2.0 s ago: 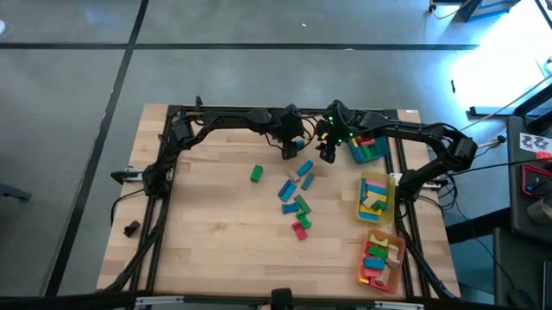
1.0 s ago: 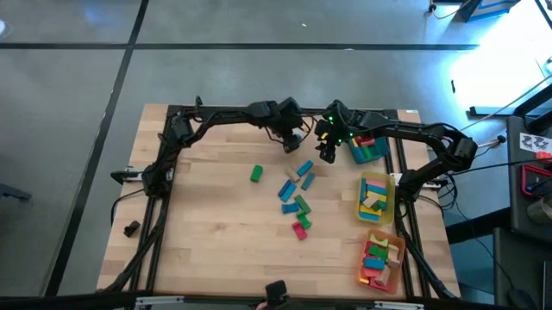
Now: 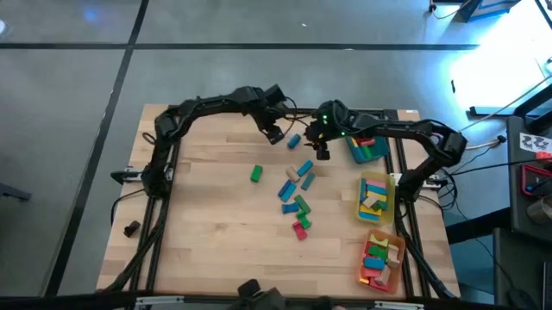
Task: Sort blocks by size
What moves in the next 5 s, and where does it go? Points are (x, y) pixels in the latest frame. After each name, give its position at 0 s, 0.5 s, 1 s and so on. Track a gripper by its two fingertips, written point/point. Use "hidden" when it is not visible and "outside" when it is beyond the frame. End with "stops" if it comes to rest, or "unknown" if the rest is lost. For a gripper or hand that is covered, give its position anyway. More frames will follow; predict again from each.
robot's left gripper: (273, 132)/(277, 139) (259, 131)/(264, 138) (257, 136)/(261, 142) (260, 137)/(264, 144) (266, 140)/(268, 148) (267, 144)/(269, 152) (263, 146)/(265, 154) (264, 151)/(266, 159) (252, 160)/(256, 167) (251, 165)/(255, 173) (249, 166)/(255, 173)
robot's right gripper: (305, 144)/(304, 135) (296, 142)/(294, 134) (295, 147)/(293, 140) (300, 148)/(298, 142) (318, 138)/(318, 132) (334, 136)/(335, 129) (357, 139)/(359, 133) (369, 148)/(371, 141) (372, 150)/(374, 142) (369, 148)/(372, 141) (360, 161)/(362, 153)

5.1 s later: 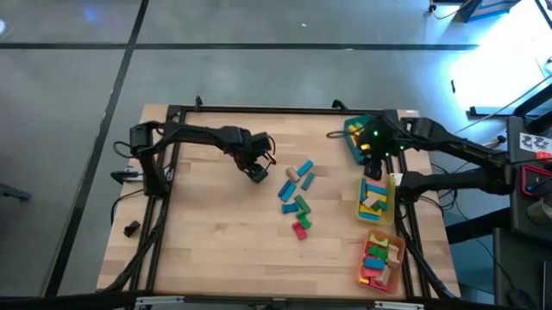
green arch block: hidden hidden hidden hidden (318, 196) (318, 198) (317, 201) (315, 203) (305, 216) (274, 235) (249, 239)
red arch block: (299, 230) (299, 230) (299, 230) (299, 230) (299, 230) (299, 230) (299, 230) (299, 230) (300, 232) (302, 237) (303, 242)
robot's left gripper: (249, 168)/(255, 174) (255, 170)/(261, 177) (256, 173)/(261, 179) (280, 184)/(282, 188) (314, 196)/(313, 201) (320, 199)/(318, 205) (320, 203)/(318, 209) (319, 206)/(317, 213) (319, 205)/(315, 216) (319, 202)/(315, 213) (284, 210)/(280, 222)
robot's right gripper: (359, 164)/(360, 156) (348, 175)/(348, 166) (342, 191)/(341, 181) (346, 209)/(345, 199) (331, 202)/(331, 191) (317, 197)/(319, 187) (316, 200)/(318, 190) (316, 199)/(316, 197) (315, 201)/(315, 201) (316, 201)/(316, 200) (322, 211)/(322, 210)

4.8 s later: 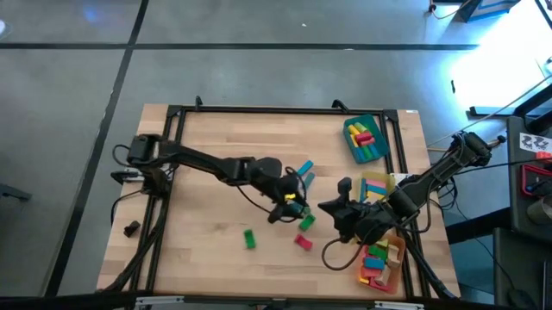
green arch block: (249, 239) (249, 239) (249, 239) (249, 239) (250, 240) hidden (279, 226) (309, 207) (311, 195) (311, 197) (308, 201)
robot's left gripper: (309, 206)/(306, 217) (258, 214)/(253, 225) (250, 217)/(247, 229) (251, 220)/(249, 232) (251, 223)/(249, 235) (252, 228)/(252, 229) (276, 218)/(276, 219) (307, 199)/(307, 200) (309, 188)/(309, 190) (309, 188)/(309, 189) (305, 191)/(305, 192)
robot's right gripper: (319, 206)/(319, 205) (323, 215)/(323, 215) (320, 212)/(320, 207) (320, 212)/(319, 205) (320, 212)/(319, 205) (339, 211)/(338, 203) (348, 200)/(348, 193) (335, 203)/(335, 198) (328, 194)/(329, 190) (315, 196)/(315, 193) (312, 201)/(313, 198)

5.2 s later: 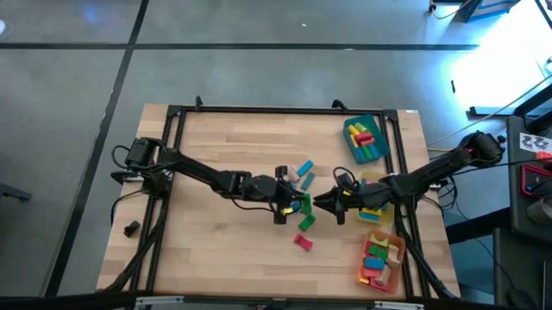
green arch block: (306, 203) (309, 202) (310, 200) (311, 198) (310, 198) (309, 203) (317, 220) (344, 233) (372, 248) (381, 253) (381, 250)
robot's left gripper: (304, 194)/(304, 195) (307, 194)/(307, 195) (307, 193)/(307, 194) (308, 189)/(308, 190) (308, 189)/(308, 190) (310, 189)/(310, 194) (291, 186)/(291, 194) (250, 173)/(251, 179) (225, 167)/(226, 172) (218, 163)/(219, 169) (211, 161)/(212, 167)
robot's right gripper: (313, 203)/(314, 199) (313, 201)/(315, 197) (312, 200)/(314, 196) (311, 196)/(313, 193) (309, 198)/(310, 196) (310, 198)/(310, 197) (315, 219)/(315, 218) (337, 225)/(336, 224) (376, 254)/(375, 254) (386, 250)/(387, 248) (386, 255)/(388, 250)

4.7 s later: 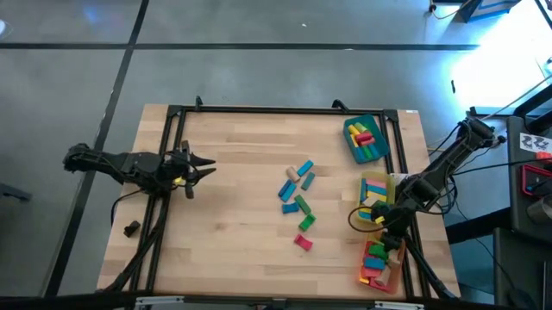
robot's right gripper: (386, 252)/(388, 247) (375, 250)/(375, 244) (341, 215)/(341, 207) (323, 199)/(323, 189) (312, 186)/(311, 177) (310, 186)/(306, 178) (313, 182)/(308, 175) (314, 185)/(309, 178) (316, 183)/(314, 179) (343, 183)/(342, 178) (361, 189)/(361, 184)

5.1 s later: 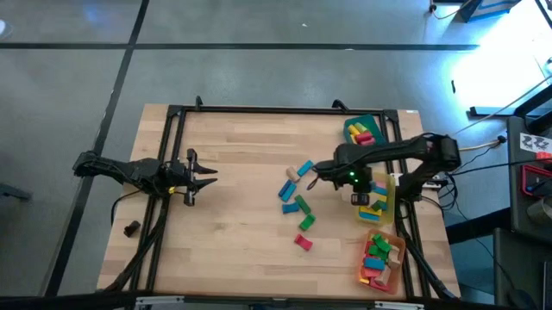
robot's right gripper: (368, 190)/(368, 184) (385, 192)/(386, 182) (372, 187)/(373, 173) (316, 174)/(312, 162) (310, 169)/(306, 160) (308, 167)/(305, 159) (309, 167)/(305, 159) (307, 168)/(304, 160) (307, 170)/(305, 162) (308, 165)/(308, 163) (339, 169)/(339, 166)

